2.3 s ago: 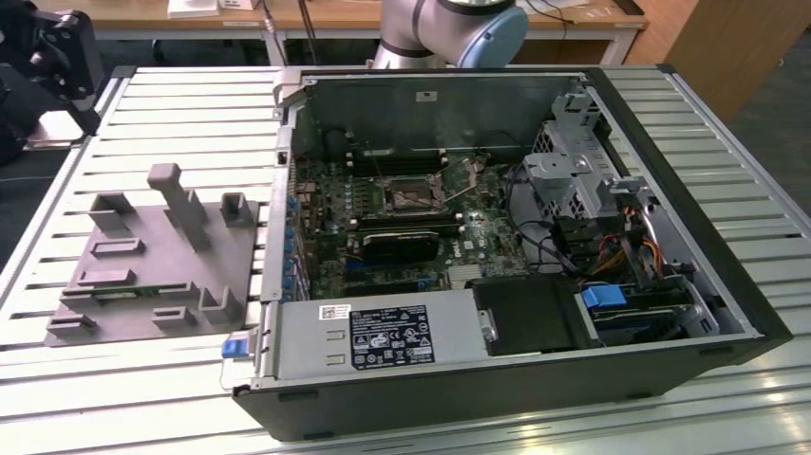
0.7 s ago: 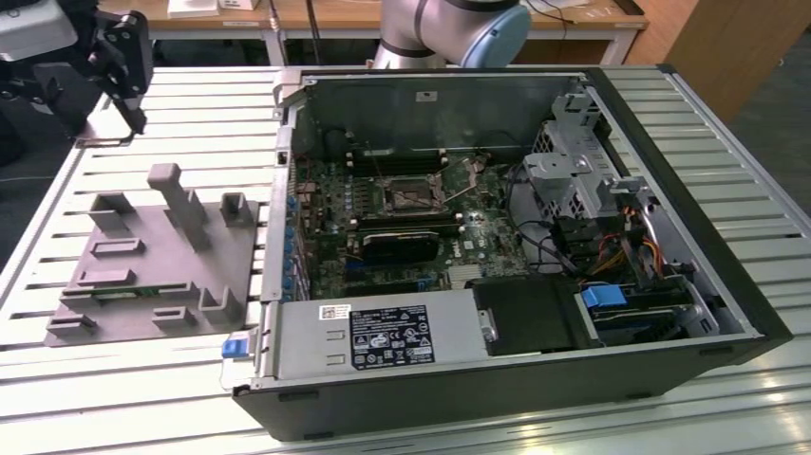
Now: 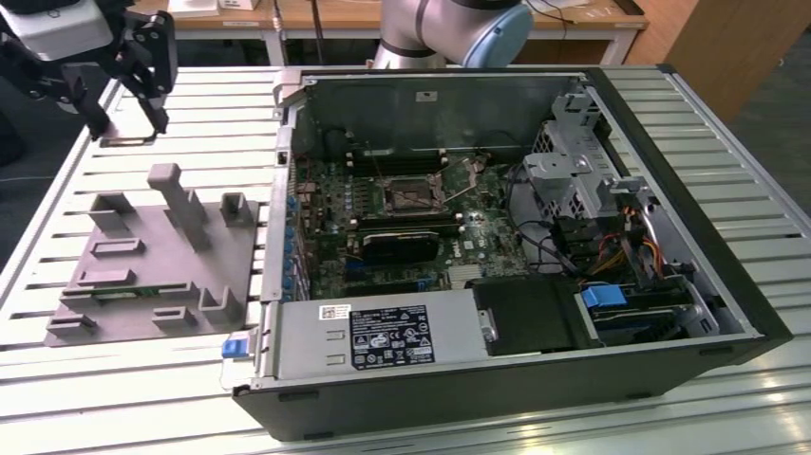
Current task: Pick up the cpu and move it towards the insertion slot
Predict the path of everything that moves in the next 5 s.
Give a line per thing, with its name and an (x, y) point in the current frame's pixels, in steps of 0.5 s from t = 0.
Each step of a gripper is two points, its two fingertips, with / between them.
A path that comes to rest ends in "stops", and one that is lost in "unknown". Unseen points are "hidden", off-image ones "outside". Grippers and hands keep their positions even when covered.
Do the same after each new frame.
square silver CPU: (128, 126) (143, 126) (157, 125) (171, 125) (188, 125) (207, 124) (229, 124) (246, 123) (264, 123) (286, 121) (312, 121)
gripper: (159, 126)/(108, 129) (174, 125)/(124, 128) (189, 125)/(138, 128) (203, 125)/(153, 127) (219, 124)/(170, 127) (239, 124)/(190, 126) (257, 123)/(208, 126) (276, 123)/(228, 125) (296, 122)/(248, 125) (317, 121)/(269, 124) (338, 121)/(291, 123)

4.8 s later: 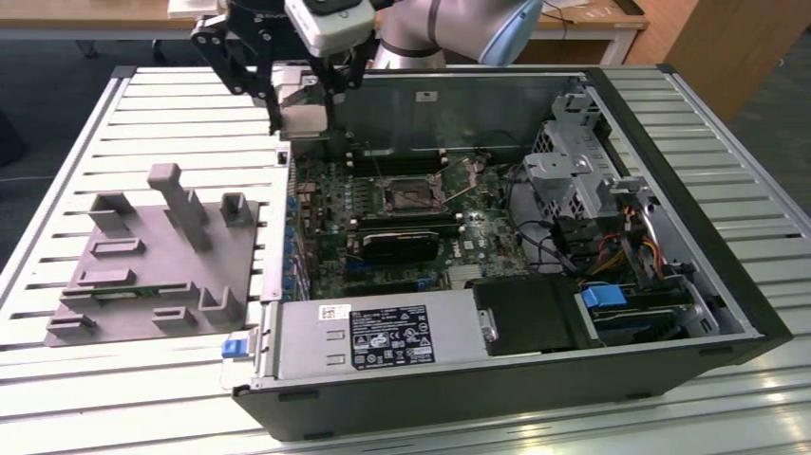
square silver CPU: (303, 121) (326, 121) (347, 120) (365, 120) (386, 119) (404, 119) (421, 119) (427, 118) (433, 117) (440, 115) (442, 113)
gripper: (329, 121)/(282, 124) (351, 121)/(305, 123) (373, 120)/(327, 122) (392, 120)/(347, 122) (410, 119)/(365, 121) (428, 119)/(383, 121) (444, 118)/(400, 121) (453, 118)/(409, 120) (459, 117)/(416, 119) (463, 116)/(421, 118) (463, 114)/(422, 116)

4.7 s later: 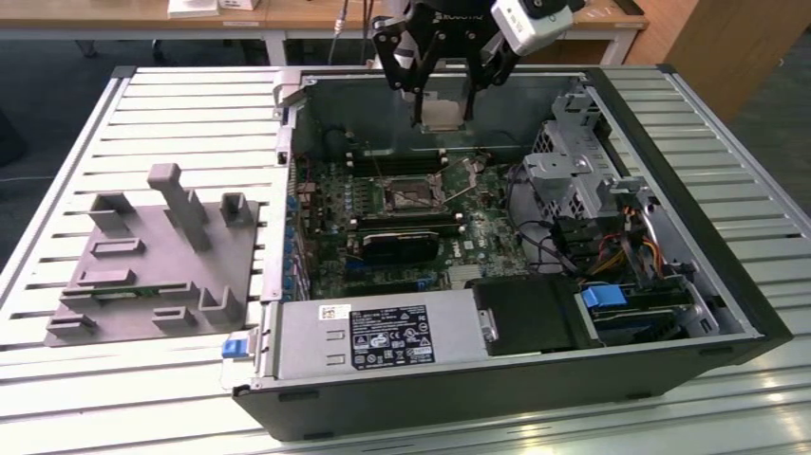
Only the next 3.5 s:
square silver CPU: (442, 115) (441, 112) (440, 110) (439, 107) (438, 105) (435, 102) (431, 99) (428, 96)
gripper: (463, 115)/(422, 117) (463, 113)/(422, 115) (461, 109)/(420, 111) (459, 106)/(419, 107) (457, 104)/(418, 106) (453, 100)/(414, 102) stops

